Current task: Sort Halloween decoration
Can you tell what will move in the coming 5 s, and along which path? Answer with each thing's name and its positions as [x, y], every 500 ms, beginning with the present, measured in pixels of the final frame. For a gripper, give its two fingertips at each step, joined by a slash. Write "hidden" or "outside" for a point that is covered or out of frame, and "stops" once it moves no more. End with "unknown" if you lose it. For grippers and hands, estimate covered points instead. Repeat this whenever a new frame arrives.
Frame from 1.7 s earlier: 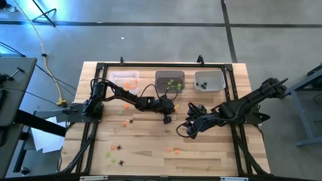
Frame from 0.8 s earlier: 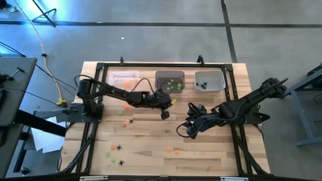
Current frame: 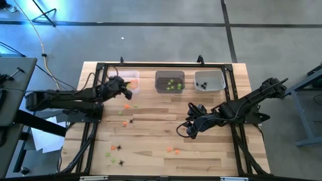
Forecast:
orange toy spider: [133, 82] [129, 85] [127, 86] [128, 86] stops
robot's left gripper: [130, 82]/[130, 82] [124, 84]/[124, 84] [124, 86]/[125, 86] [125, 83]/[127, 84] [137, 89]/[138, 91] [154, 119]/[154, 122] [166, 141]/[165, 146] [171, 146]/[170, 152] [171, 147]/[170, 151] [169, 146]/[168, 150] [169, 140]/[169, 144]

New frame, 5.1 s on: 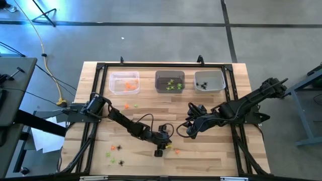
orange toy spider: [170, 149] [169, 145] [163, 135] [148, 114] [134, 93] [128, 86] stops
robot's left gripper: [169, 141]/[169, 144] [170, 142]/[170, 142] [167, 134]/[167, 134] [144, 103]/[144, 103] [128, 83]/[128, 83] [128, 84]/[128, 84] [128, 83]/[130, 85] [139, 95]/[139, 97] [151, 117]/[151, 120] [166, 135]/[165, 139] [170, 147]/[168, 152]

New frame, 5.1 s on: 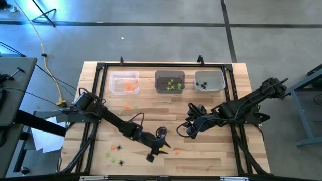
robot's left gripper: [171, 148]/[168, 153] [177, 150]/[174, 156] [178, 148]/[176, 154] [177, 150]/[175, 156] [177, 146]/[175, 152] [176, 146]/[175, 152] [174, 148]/[173, 151] [173, 148]/[173, 148] [174, 148]/[174, 148] [174, 151]/[174, 151] [181, 149]/[179, 154]

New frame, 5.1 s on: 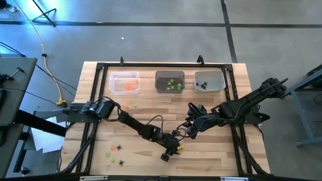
orange toy spider: hidden hidden [184, 148] [184, 147] [182, 144] [166, 128] [143, 100] [133, 86] [132, 82] stops
robot's left gripper: [182, 149]/[180, 154] [182, 147]/[180, 152] [181, 148]/[181, 149] [182, 148]/[182, 148] [181, 148]/[181, 148] [168, 130]/[168, 130] [140, 97]/[140, 97] [125, 78]/[125, 78] [125, 78]/[125, 78] [126, 78]/[128, 80] [128, 80]/[131, 82]

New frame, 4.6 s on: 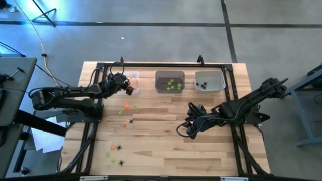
robot's left gripper: [127, 79]/[129, 80] [128, 81]/[131, 83] [128, 82]/[130, 84] [127, 83]/[131, 86] [127, 82]/[131, 85] [125, 96]/[127, 101] [131, 113]/[134, 118] [124, 119]/[127, 123] [123, 120]/[126, 124] [123, 119]/[126, 123] [125, 121]/[127, 123]

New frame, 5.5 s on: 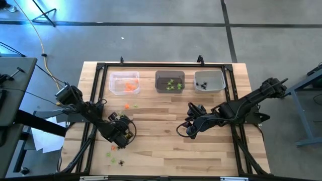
robot's left gripper: [126, 122]/[126, 122] [121, 117]/[121, 117] [119, 105]/[119, 105] [118, 85]/[118, 85] [123, 77]/[123, 77] [125, 79]/[125, 79] [126, 83]/[126, 83] [124, 82]/[126, 84] [125, 83]/[127, 86] [123, 90]/[126, 93] [125, 106]/[128, 110]

